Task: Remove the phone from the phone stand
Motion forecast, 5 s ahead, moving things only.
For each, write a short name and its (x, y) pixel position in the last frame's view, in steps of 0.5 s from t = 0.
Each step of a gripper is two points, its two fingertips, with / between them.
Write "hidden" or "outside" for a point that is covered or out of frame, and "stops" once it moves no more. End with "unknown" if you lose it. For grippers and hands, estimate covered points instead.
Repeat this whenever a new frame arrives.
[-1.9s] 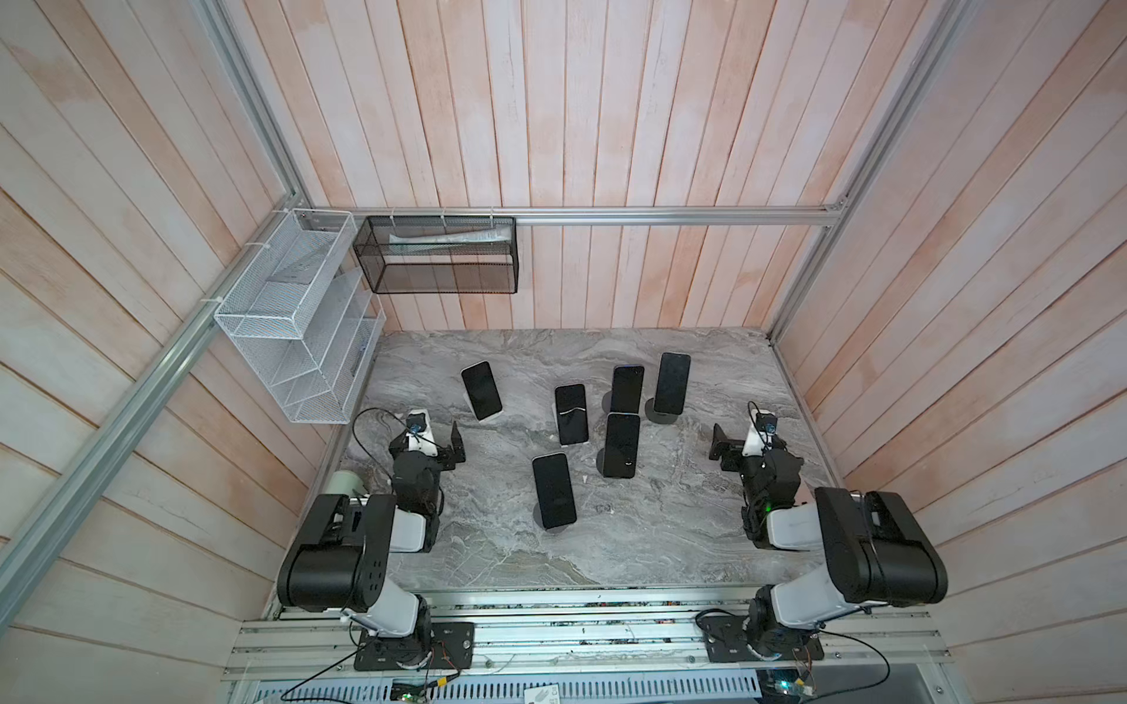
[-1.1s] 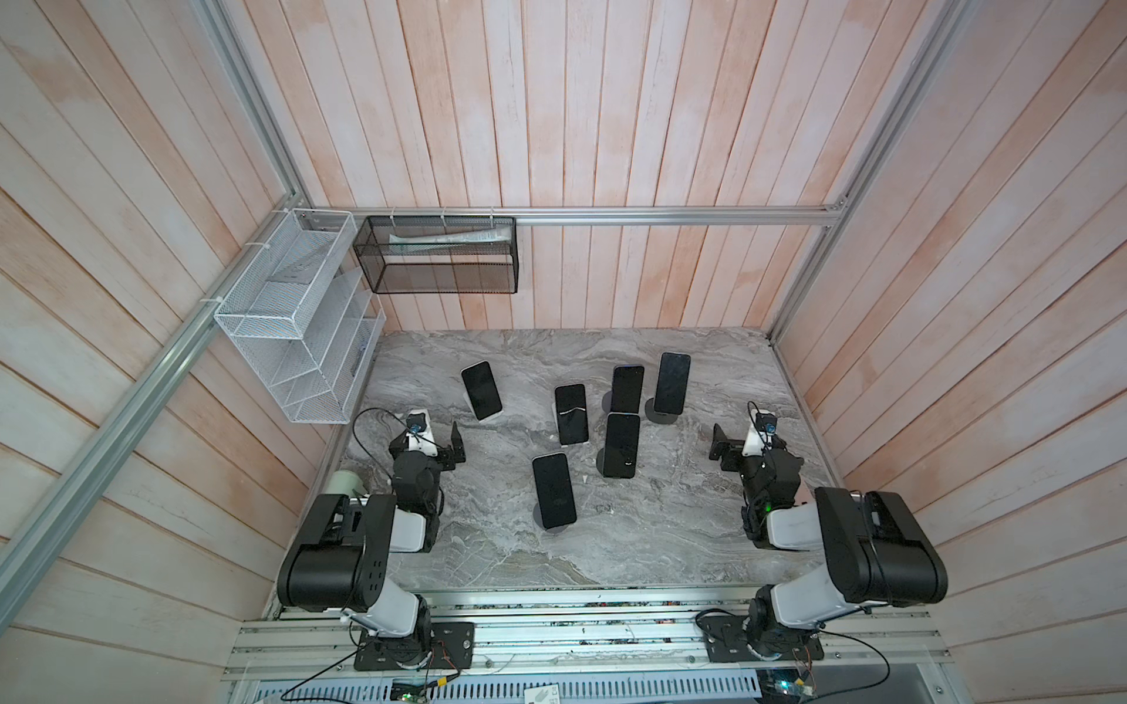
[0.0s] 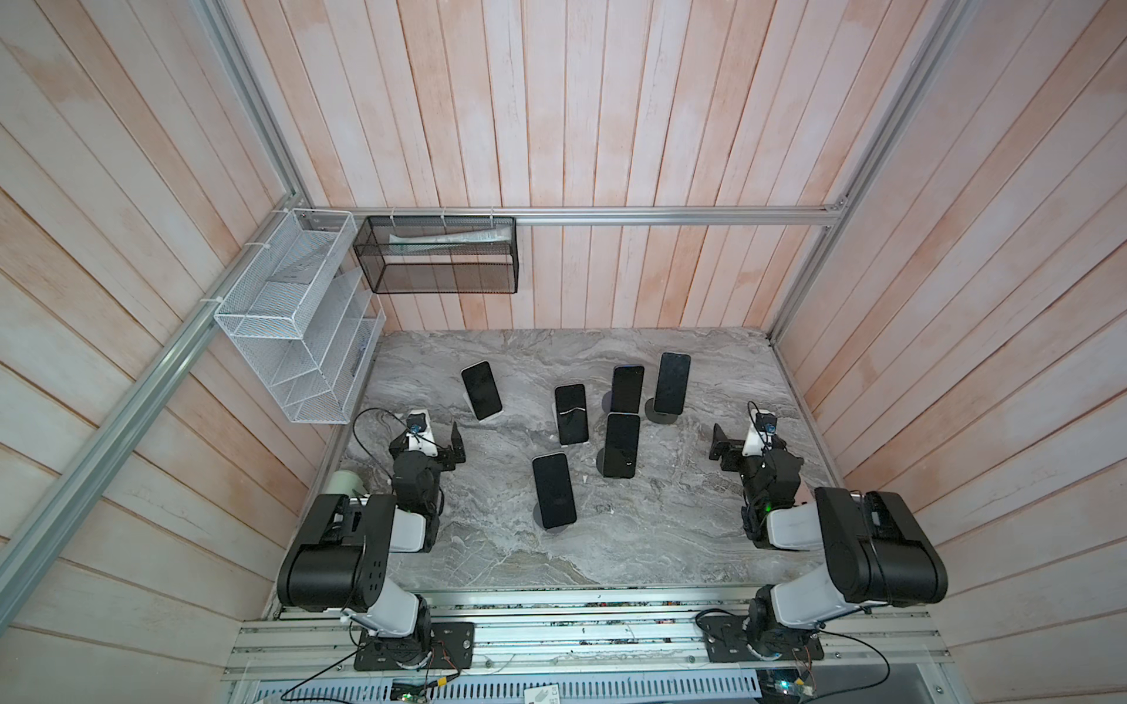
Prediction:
left gripper: (402, 422)/(454, 419) (402, 422)/(454, 419) (394, 400)/(440, 386) (413, 392)/(432, 386) (459, 416)/(468, 416) (480, 428)/(487, 429) (490, 440)/(497, 442) stops
right gripper: (715, 422)/(771, 426) (715, 422)/(771, 426) (739, 366)/(776, 378) (733, 370)/(760, 378) (693, 388)/(717, 388) (651, 398)/(681, 395) (610, 400)/(646, 398) (599, 408)/(641, 405) (597, 415)/(641, 414) (599, 420)/(640, 420) (602, 424)/(639, 426)

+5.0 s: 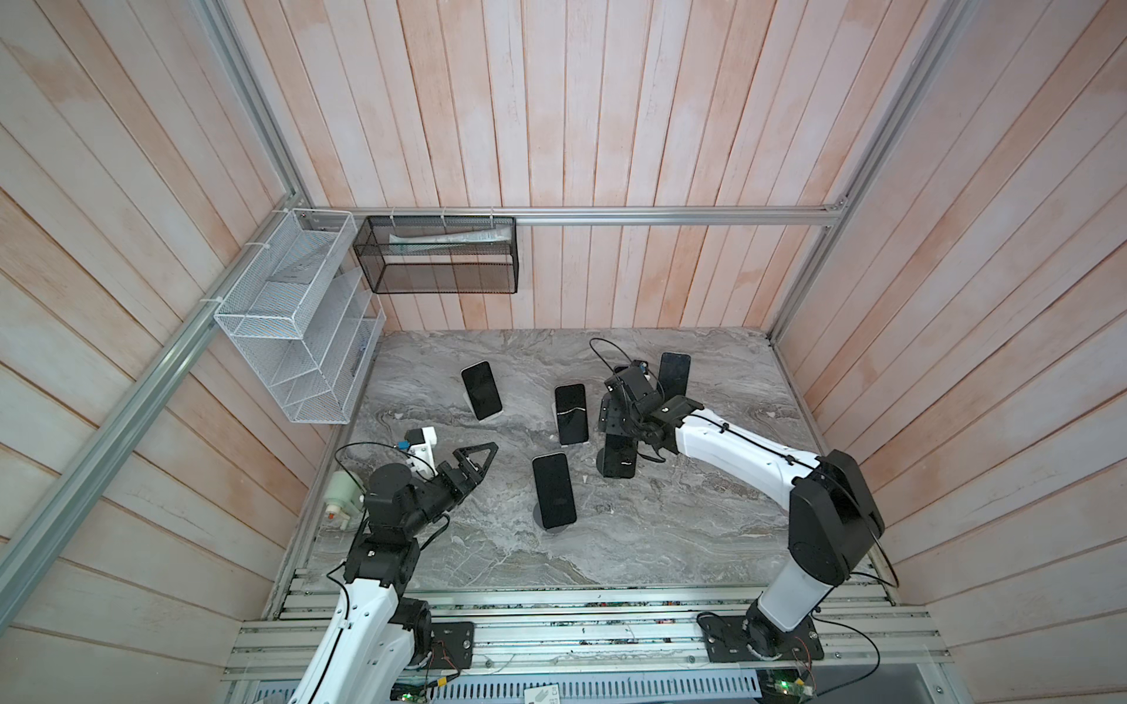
black phone: (622, 445) (623, 440) (625, 434) (633, 429) (655, 435) (680, 459) (685, 478) (683, 484) (683, 486) (680, 487) (675, 492)
left gripper: (493, 444)/(498, 445) (491, 439)/(497, 442) (490, 435)/(495, 439) (494, 431)/(500, 434) (509, 428)/(514, 433) (551, 428)/(556, 434) (576, 430)/(581, 437) (573, 430)/(578, 437) (563, 428)/(567, 435) (556, 430)/(560, 436) (552, 432)/(556, 438)
right gripper: (602, 424)/(639, 426) (605, 418)/(642, 420) (607, 413)/(644, 414) (614, 407)/(651, 409) (637, 412)/(674, 414) (661, 437)/(698, 438) (667, 457)/(704, 457) (665, 460)/(702, 460) (664, 458)/(701, 458) (660, 458)/(699, 458) (653, 462)/(691, 462)

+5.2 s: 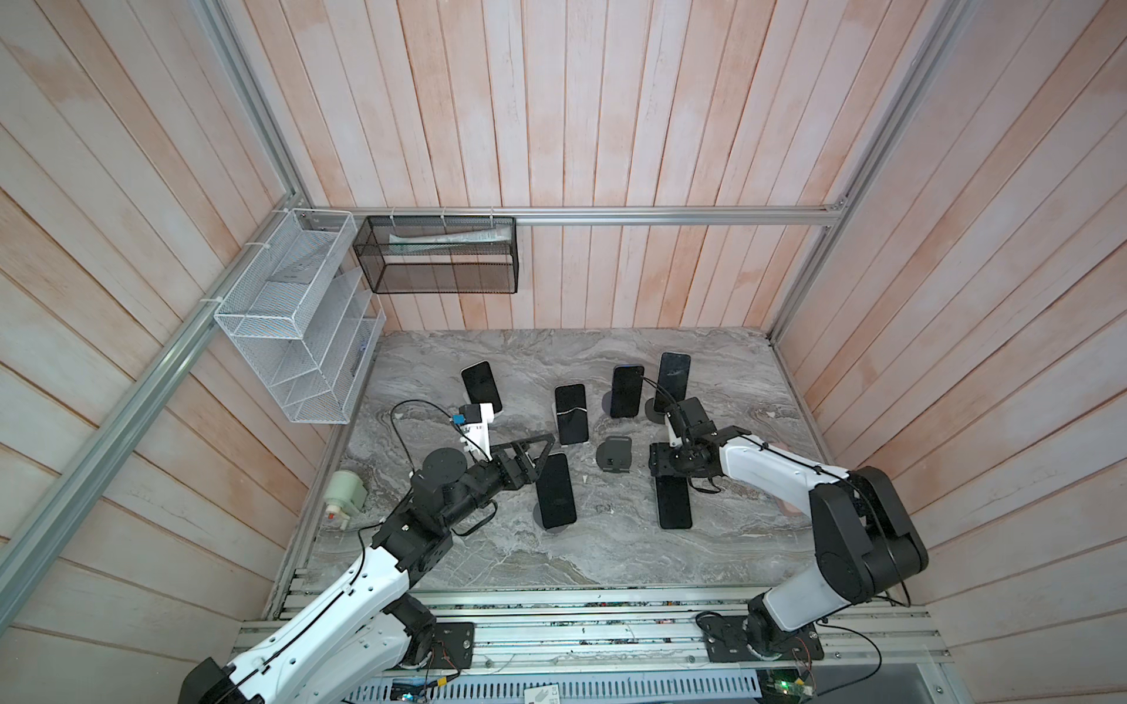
dark grey phone stand: (615, 454) (615, 454) (615, 454) (615, 454) (615, 454) (615, 454) (615, 454) (616, 454) (630, 450) (676, 441) (716, 422)
left gripper: (551, 433)/(555, 438) (551, 433)/(555, 438) (551, 433)/(555, 438) (548, 433)/(552, 439) (538, 434)/(543, 440) (530, 436)/(535, 441) stops
right gripper: (650, 465)/(688, 465) (646, 470)/(686, 469) (643, 471)/(686, 469) (640, 467)/(684, 465) (638, 451)/(681, 449) (615, 444)/(652, 442) (602, 444)/(632, 442) (606, 447)/(629, 447) (619, 443)/(642, 443) (668, 432)/(689, 434) (712, 409)/(730, 414)

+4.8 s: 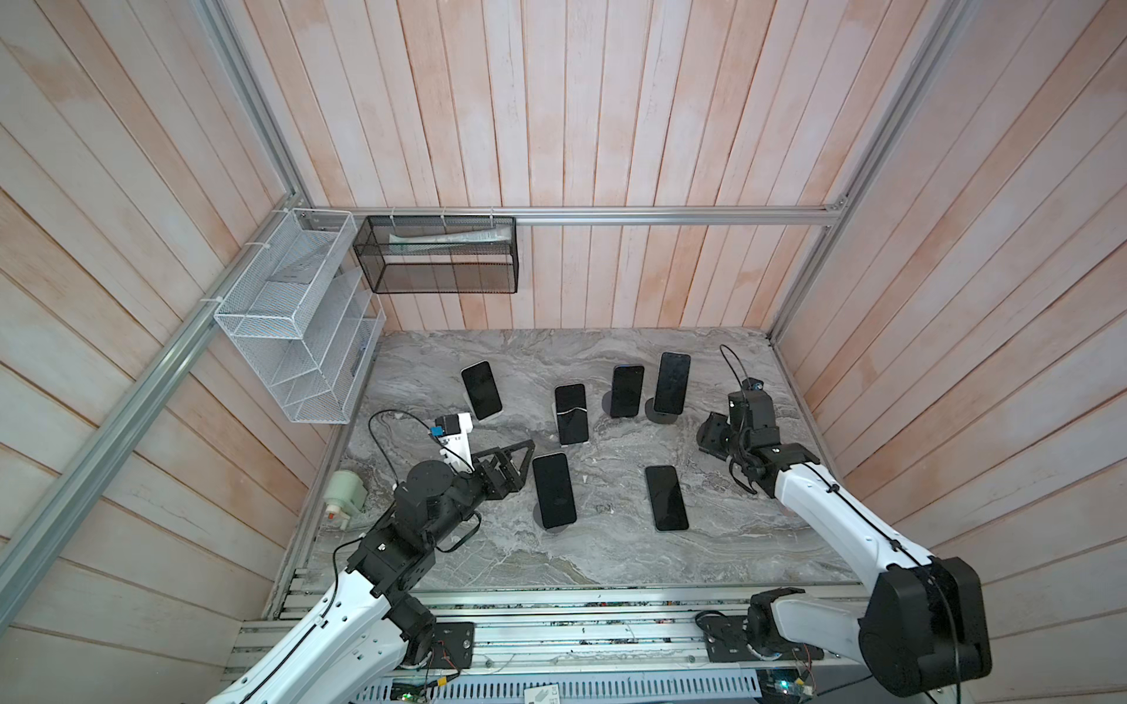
dark grey phone stand: (713, 435) (720, 407) (720, 395) stops
left gripper: (530, 440)/(535, 445) (528, 441)/(533, 446) (526, 444)/(530, 450) (523, 443)/(528, 447) (511, 445)/(518, 448) (504, 451)/(511, 454) (510, 450)/(517, 454) (498, 455)/(505, 456) (476, 459)/(484, 458) stops
right gripper: (708, 422)/(727, 428) (716, 394)/(734, 399) (716, 380)/(735, 385) (716, 374)/(739, 377) (691, 402)/(720, 405) (666, 445)/(699, 450) (638, 444)/(672, 448) (569, 446)/(608, 446) (523, 456)/(567, 453) (523, 463)/(568, 459) (524, 467)/(568, 464)

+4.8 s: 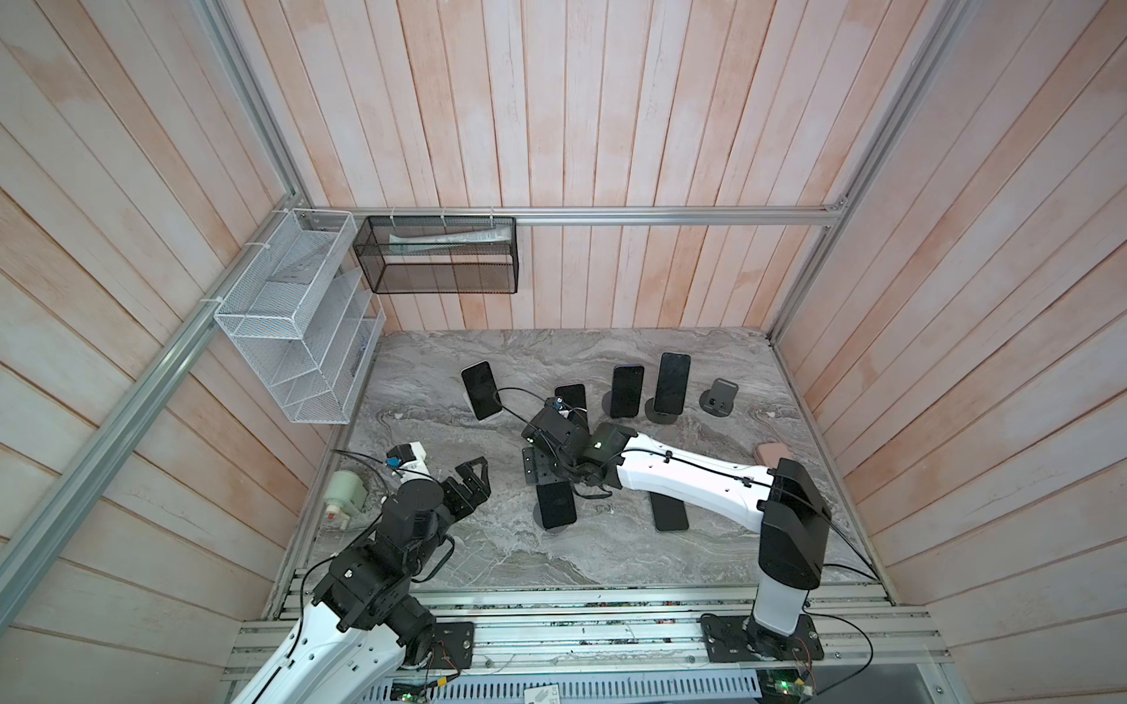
black phone: (555, 491) (553, 491) (550, 492) (552, 488) (574, 472) (612, 472) (628, 493) stops
left gripper: (477, 459)/(486, 458) (479, 459)/(488, 459) (481, 459)/(490, 459) (481, 459)/(490, 458) (485, 456)/(494, 455) (493, 451)/(502, 451) (499, 448)/(507, 448) (500, 449)/(507, 451) (518, 449)/(525, 452) stops
right gripper: (523, 466)/(569, 463) (525, 469)/(568, 465) (527, 471)/(566, 467) (529, 467)/(568, 464) (552, 453)/(591, 451) (592, 451)/(630, 451) (606, 470)/(645, 468) (602, 475)/(641, 473) stops

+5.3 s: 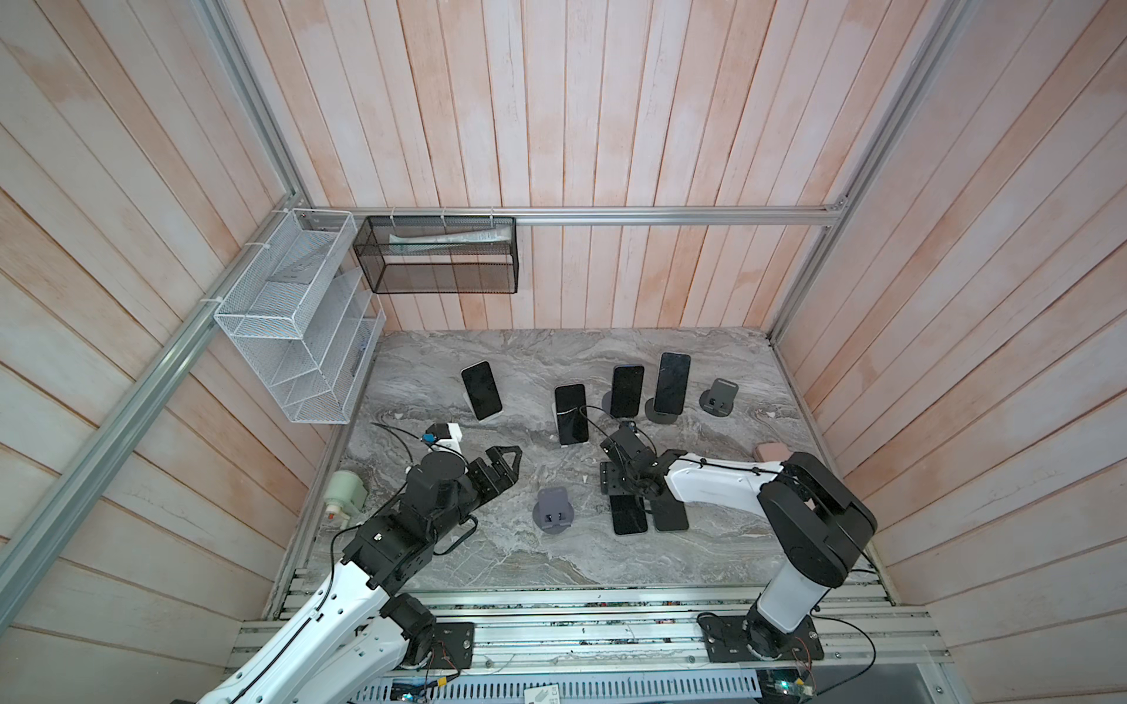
purple-grey phone stand: (553, 509) (553, 509) (553, 509) (553, 509) (557, 509) (558, 509) hidden hidden (426, 408) hidden hidden
left gripper: (516, 445)/(523, 449) (521, 449)/(528, 451) (540, 447)/(553, 458) (579, 471)/(596, 486) (585, 485)/(597, 504) (585, 491)/(593, 503) (549, 440)/(560, 451) (445, 395)/(459, 398) (422, 389)/(439, 391) (442, 385)/(457, 388) (476, 377)/(488, 379)
right gripper: (600, 480)/(646, 477) (602, 482)/(648, 479) (614, 454)/(654, 454) (640, 470)/(676, 473) (645, 477)/(680, 482) (659, 477)/(687, 484) (659, 477)/(687, 482) (645, 467)/(679, 472) (633, 432)/(670, 434) (613, 410)/(650, 410) (586, 401)/(623, 400)

